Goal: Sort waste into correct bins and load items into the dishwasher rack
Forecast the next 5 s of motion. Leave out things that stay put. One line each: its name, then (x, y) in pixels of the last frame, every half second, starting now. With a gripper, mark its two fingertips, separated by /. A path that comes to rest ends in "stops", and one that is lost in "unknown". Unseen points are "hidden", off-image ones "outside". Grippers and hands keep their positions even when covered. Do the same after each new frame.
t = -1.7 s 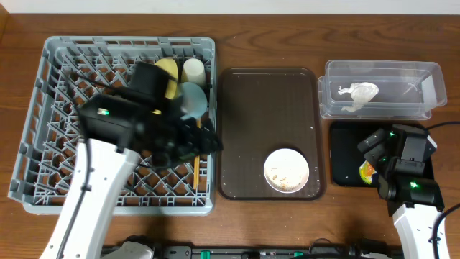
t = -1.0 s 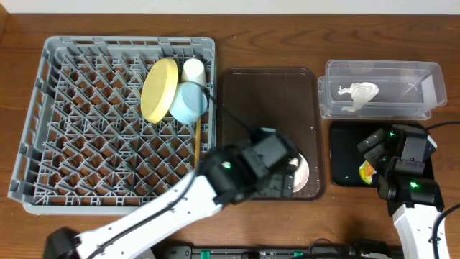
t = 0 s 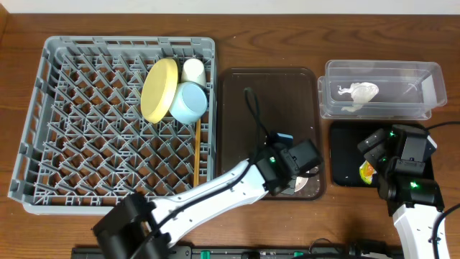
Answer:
yellow snack wrapper: (372, 166) (372, 166) (372, 166) (372, 166) (372, 166) (372, 166) (372, 166) (373, 167) (373, 167) (375, 167) (423, 120)
robot's left gripper: (267, 175)/(282, 178) (263, 172)/(281, 176) (228, 139)/(254, 141) (151, 114)/(191, 101) stops
robot's right gripper: (374, 138)/(398, 168) (374, 138)/(398, 168) (374, 138)/(398, 168) (374, 138)/(398, 168) (362, 150)/(386, 172) (376, 159)/(385, 169) (373, 155)/(381, 164) (370, 157)/(378, 166) (371, 161)/(377, 168) (373, 165)/(373, 165) (400, 128)/(400, 128)

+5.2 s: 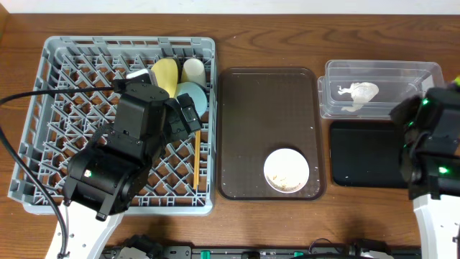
yellow snack wrapper: (454, 89) (430, 72) (398, 83) (383, 94) stops
robot's right gripper: (420, 104)/(420, 104) (403, 70)/(403, 70) (380, 60)/(392, 83) (340, 83)/(359, 92) (262, 141)/(273, 138) (244, 172)/(252, 169) (254, 177)/(262, 174) (261, 184)/(269, 180) (267, 191)/(275, 187) (269, 190)/(274, 188) (273, 189)/(273, 189)

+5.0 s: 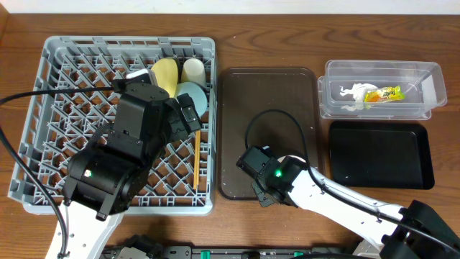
white bowl: (291, 177) (303, 166) (341, 148) (373, 144) (376, 139) (384, 138) (395, 140) (393, 139) (387, 135) (338, 128) (288, 131)
rice and food scraps: hidden hidden hidden (376, 153) (379, 157) (379, 164) stops
robot's right gripper: (273, 189)/(273, 189) (275, 178)/(275, 178) (329, 140)/(329, 140) (376, 136)/(376, 136) (381, 132)/(381, 132) (399, 130)/(399, 130) (409, 138)/(409, 138) (411, 137)/(411, 137) (404, 133)/(404, 133) (352, 122)/(352, 122) (293, 131)/(293, 131)

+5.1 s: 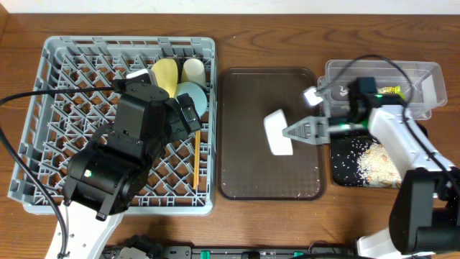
white bowl: (278, 132) (274, 142) (270, 144) (266, 146) (262, 147) (262, 147) (262, 147) hidden hidden (262, 147) (262, 147)
robot's left gripper: (150, 114)/(191, 101) (150, 114)/(191, 101) (150, 114)/(191, 101) (150, 114)/(191, 101) (150, 114)/(191, 101) (150, 114)/(191, 101) (211, 137)/(224, 136) (259, 161)/(270, 163) (270, 149)/(281, 152) (280, 150)/(290, 155) (276, 154)/(285, 158)
robot's right gripper: (284, 133)/(284, 133) (256, 150)/(256, 150) (246, 155)/(255, 152) (314, 97)/(353, 97) (412, 114)/(456, 131) stops

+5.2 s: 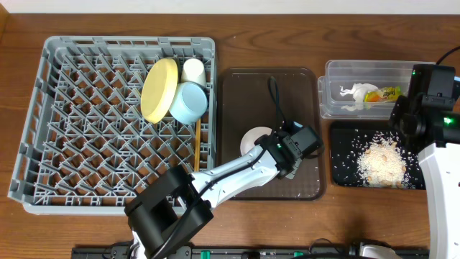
white bowl: (262, 147) (262, 147) (262, 147) (260, 147) (260, 147) (259, 147) (257, 147) (257, 147) (257, 147) (260, 139) (241, 126)
robot's left gripper: (276, 154)/(284, 159) (275, 156)/(282, 159) (275, 156)/(282, 160) (274, 158)/(279, 161) (274, 158)/(279, 161) (273, 157)/(278, 159) (276, 155)/(277, 155) (275, 154)/(278, 156) (276, 153)/(279, 155) (278, 153)/(279, 153) (266, 128)/(267, 129)

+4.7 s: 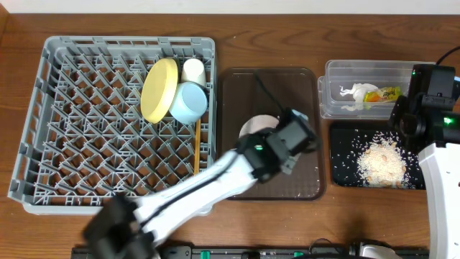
white bowl: (262, 136) (227, 119) (215, 125) (203, 130) (190, 136) (192, 139) (193, 142) (193, 144) (192, 145) (190, 147) (189, 149)
robot's left gripper: (282, 145)/(283, 146) (238, 116)/(239, 116) (212, 113)/(212, 113) (191, 125)/(191, 125) (181, 125)/(181, 125) (182, 131)/(182, 130) (183, 132)/(183, 131) (183, 131)/(183, 131) (183, 134)/(183, 133) (178, 135)/(180, 131) (172, 135)/(177, 128)

